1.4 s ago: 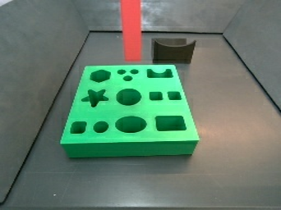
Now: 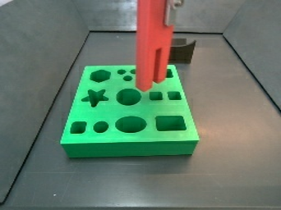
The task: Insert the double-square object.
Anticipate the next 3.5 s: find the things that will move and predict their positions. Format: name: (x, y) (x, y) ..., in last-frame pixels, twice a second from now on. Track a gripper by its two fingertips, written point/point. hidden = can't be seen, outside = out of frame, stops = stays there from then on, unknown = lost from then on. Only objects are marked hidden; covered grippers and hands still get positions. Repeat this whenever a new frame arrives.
red double-square peg: (154, 37) (158, 47) (163, 46) (166, 53) (169, 60) (169, 69) (167, 79) (166, 85)
green shape board: (130, 111) (130, 111) (130, 111) (129, 111) (128, 111) (127, 114) (125, 117) (123, 118)
robot gripper: (170, 25)/(154, 20) (173, 36)/(164, 28) (175, 37)/(172, 29) (177, 45)/(174, 37) (180, 53)/(176, 44) (179, 63)/(175, 54) (177, 75)/(174, 65) (176, 81)/(173, 71)

